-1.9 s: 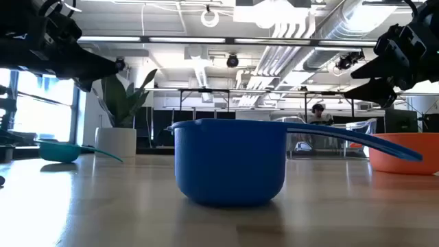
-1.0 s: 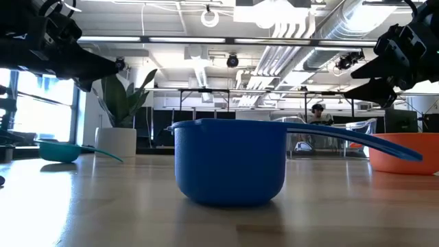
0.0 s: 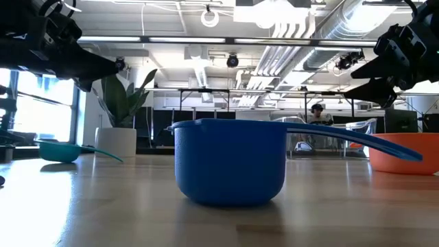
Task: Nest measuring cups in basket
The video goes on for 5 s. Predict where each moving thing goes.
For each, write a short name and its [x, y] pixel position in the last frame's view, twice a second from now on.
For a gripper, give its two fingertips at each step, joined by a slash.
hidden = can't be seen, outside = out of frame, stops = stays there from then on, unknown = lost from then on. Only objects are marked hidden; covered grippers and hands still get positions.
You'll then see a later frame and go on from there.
robot's left gripper: [118, 71]/[116, 67] [118, 71]/[116, 67] [118, 71]/[116, 67] [118, 71]/[116, 67] [118, 71]/[116, 67] [119, 72]/[117, 67] [118, 30]/[116, 23] [134, 21]/[133, 15] [153, 26]/[152, 19] [163, 34]/[163, 29] [169, 57]/[170, 51]

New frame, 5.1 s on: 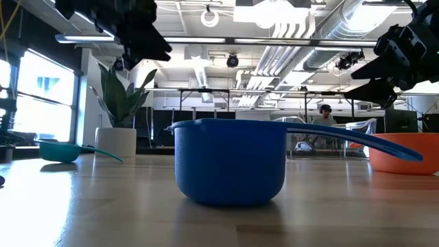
yellow measuring cup: hidden hidden hidden hidden hidden hidden hidden hidden hidden [187, 153] [168, 153]
robot's left gripper: [171, 59]/[173, 52] [195, 51]/[195, 42] [205, 53]/[203, 45] [218, 79]/[216, 74] [211, 111]/[208, 108] [196, 134]/[191, 134] [196, 136]/[190, 136] [193, 145]/[187, 147] [191, 155]/[187, 156] [181, 157]/[180, 157] [166, 152]/[165, 152]
robot's right gripper: [351, 80]/[344, 98] [351, 80]/[344, 98] [344, 73]/[341, 93] [341, 37]/[335, 64] [341, 30]/[335, 58] [340, 34]/[334, 60] [340, 36]/[334, 62] [340, 38]/[334, 64] [340, 38]/[334, 64] [340, 37]/[335, 65] [340, 33]/[335, 63]

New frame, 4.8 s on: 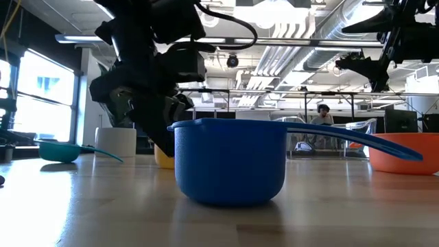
yellow measuring cup: [178, 153] [153, 152] [152, 152] [151, 153] [145, 152] stops
robot's left gripper: [169, 159]/[168, 159] [147, 154]/[146, 154] [150, 153]/[148, 153] [146, 154]/[145, 154] [137, 154]/[135, 154] [140, 154]/[138, 154] [137, 155]/[128, 154] [146, 131]/[136, 128] [161, 100]/[154, 95] [179, 69]/[175, 65] [164, 58]/[161, 53]
robot's right gripper: [340, 34]/[335, 64] [341, 32]/[335, 62] [341, 32]/[335, 63] [340, 33]/[335, 63] [340, 35]/[335, 65] [340, 35]/[335, 65] [340, 35]/[335, 65] [342, 24]/[335, 56] [348, 5]/[336, 38] outside/[332, 21] [335, 29]/[345, 58]

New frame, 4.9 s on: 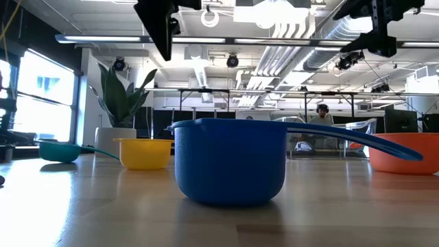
orange measuring cup: [406, 153] [406, 153] [406, 153] [406, 153] [406, 153] [392, 137] [338, 122] [315, 132] [317, 139] [319, 145] [321, 151]
robot's left gripper: [168, 60]/[164, 55] [152, 63]/[150, 59] [147, 74]/[147, 72] [153, 72]/[153, 71] [153, 72]/[153, 70] [153, 72]/[153, 70] [154, 72]/[154, 70] [160, 71]/[160, 68] stops
robot's right gripper: [333, 24]/[341, 54] [350, 58]/[371, 83] [363, 102]/[395, 115] [367, 144]/[400, 147] [380, 151]/[390, 151] [369, 131]/[369, 131] [329, 111]/[329, 111] [331, 133]/[331, 133] [337, 147]/[336, 147] [336, 147]/[331, 146] [327, 130]/[321, 130]

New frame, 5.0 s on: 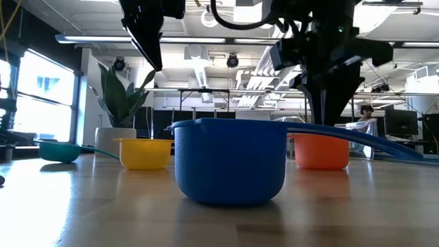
robot's left gripper: [160, 71]/[160, 68] [160, 71]/[160, 68] [160, 71]/[160, 68] [160, 71]/[160, 69] [169, 67]/[170, 65] [169, 68]/[171, 65] [183, 61]/[187, 57] [192, 58]/[197, 52] [198, 55]/[204, 49] [203, 52]/[208, 46] [204, 50]/[208, 42]
robot's right gripper: [327, 130]/[321, 130] [345, 90]/[345, 94] outside outside outside outside outside outside outside outside [422, 148]/[422, 148]

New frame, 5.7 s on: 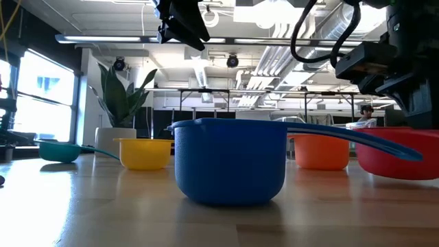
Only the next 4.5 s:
robot's left gripper: [204, 50]/[208, 42] [204, 50]/[208, 42] [204, 50]/[208, 42] [204, 49]/[209, 41] [213, 36]/[218, 24] [247, 10]/outside [269, 29]/[278, 11] [295, 35]/[306, 17] [323, 78]/[338, 62] [329, 104]/[346, 91]
robot's right gripper: [432, 149]/[435, 149] [435, 149]/[438, 149] [426, 148]/outside [428, 128]/outside [367, 58]/[382, 62] outside/[338, 3] outside outside stops

